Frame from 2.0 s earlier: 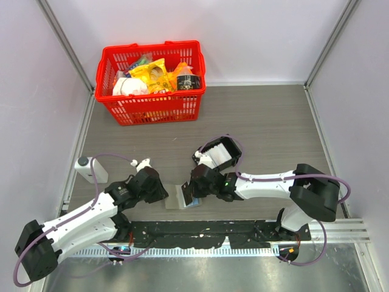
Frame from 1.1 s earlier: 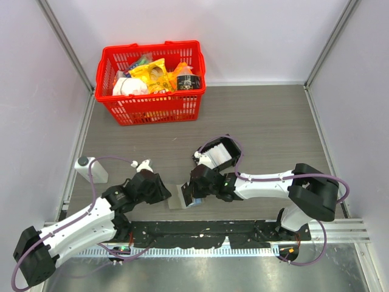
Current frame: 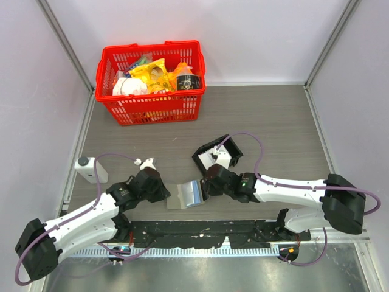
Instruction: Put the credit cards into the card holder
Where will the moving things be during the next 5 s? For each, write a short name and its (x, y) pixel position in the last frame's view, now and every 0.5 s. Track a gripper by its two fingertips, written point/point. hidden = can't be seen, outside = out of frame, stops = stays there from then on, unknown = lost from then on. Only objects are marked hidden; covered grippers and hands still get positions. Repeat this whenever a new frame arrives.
black credit card: (204, 189) (201, 189) (202, 186) (203, 188) (196, 189) (187, 190) (180, 191) (189, 189) (193, 190) stops
robot's right gripper: (205, 187)/(205, 187) (200, 188)/(200, 188) (202, 184)/(202, 184) (202, 187)/(202, 187) (203, 188)/(203, 188) (195, 188)/(195, 188) (179, 190)/(179, 190) (191, 184)/(191, 184) (192, 190)/(192, 190) stops

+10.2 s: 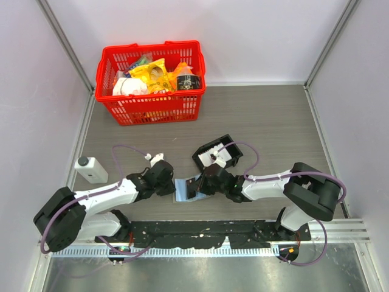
black credit card: (191, 188) (192, 188) (191, 188) (192, 188) (193, 187) (191, 187) (189, 187) (188, 187) (187, 188) (185, 188) (183, 190)
robot's right gripper: (191, 188)/(192, 188) (193, 188)/(193, 188) (190, 188)/(190, 188) (191, 188)/(195, 189) (195, 188)/(201, 189) (190, 189)/(195, 189) (190, 187)/(197, 187) (185, 190)/(190, 190) (188, 188)/(194, 188) (185, 191)/(189, 191) (188, 178)/(196, 177)

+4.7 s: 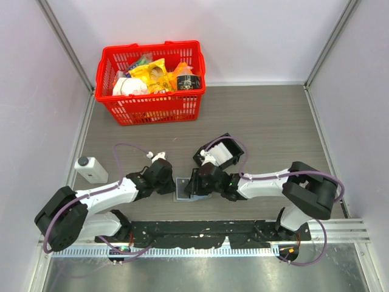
grey card holder with blue sleeves: (192, 190) (191, 191) (190, 193) (190, 193) (190, 193) (190, 193) (190, 193) (190, 193) (189, 192) (187, 188) (185, 185)
black tray of white cards: (218, 154) (218, 155) (217, 157) (217, 157) (216, 157) (214, 158) (213, 159) (213, 159) (213, 159) (212, 161) (210, 162)
robot's left gripper: (176, 188)/(176, 188) (175, 190)/(175, 190) (175, 191)/(175, 191) (175, 191)/(175, 191) (175, 191)/(175, 191) (175, 191)/(175, 191) (175, 191)/(175, 191) (175, 191)/(175, 191) (176, 189)/(176, 189) (180, 182)/(180, 182) (181, 181)/(181, 181)
robot's right gripper: (185, 190)/(190, 190) (208, 147)/(218, 148) (218, 150)/(230, 150) (217, 151)/(230, 149) (214, 150)/(227, 149) (215, 150)/(224, 149) (216, 152)/(220, 151) (211, 153)/(222, 151) (215, 154)/(223, 152) (216, 156)/(222, 155) (215, 156)/(220, 156)

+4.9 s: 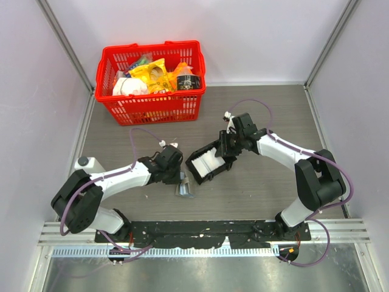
grey card holder with blue sleeves: (185, 186) (185, 185) (185, 184) (182, 184) (181, 184) (181, 184) (181, 182) (182, 182) (183, 180) stops
robot's left gripper: (181, 181)/(181, 181) (182, 180)/(182, 180) (182, 178)/(182, 178) (179, 179)/(179, 179) (177, 179)/(177, 179) (178, 177)/(178, 177) (179, 175)/(179, 175) stops
robot's right gripper: (215, 156)/(220, 156) (210, 158)/(222, 156) (205, 158)/(219, 155) (208, 157)/(214, 156) (211, 156)/(212, 156) (205, 163)/(216, 160) (209, 159)/(219, 156) (209, 159)/(220, 156) (206, 160)/(220, 157) stops

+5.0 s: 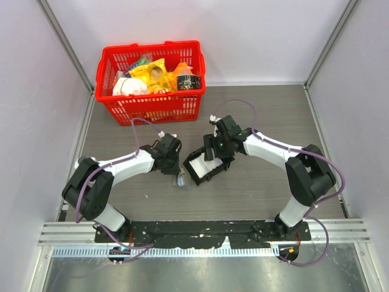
grey card holder with blue sleeves: (181, 179) (181, 179) (180, 178) (179, 177) (179, 177) (179, 177) (185, 174) (187, 172) (189, 173) (190, 176) (188, 178)
black tray of white cards: (208, 164) (208, 165) (205, 165) (205, 167) (205, 167) (205, 167) (214, 166) (215, 166) (216, 166) (216, 166) (212, 167)
robot's left gripper: (178, 173)/(178, 173) (179, 173)/(179, 173) (177, 172)/(177, 172) (177, 172)/(177, 172) (177, 172)/(177, 172) (177, 172)/(177, 172) (184, 168)/(184, 168) (185, 168)/(185, 168) (187, 169)/(187, 169) (187, 171)/(187, 171) (184, 172)/(184, 172)
robot's right gripper: (205, 160)/(218, 158) (202, 160)/(216, 157) (206, 160)/(214, 159) (208, 162)/(213, 162) (209, 162)/(213, 162) (211, 162)/(213, 162) (207, 163)/(208, 162) (215, 158)/(226, 157) (212, 163)/(229, 164) (209, 162)/(226, 162) (216, 160)/(220, 160)

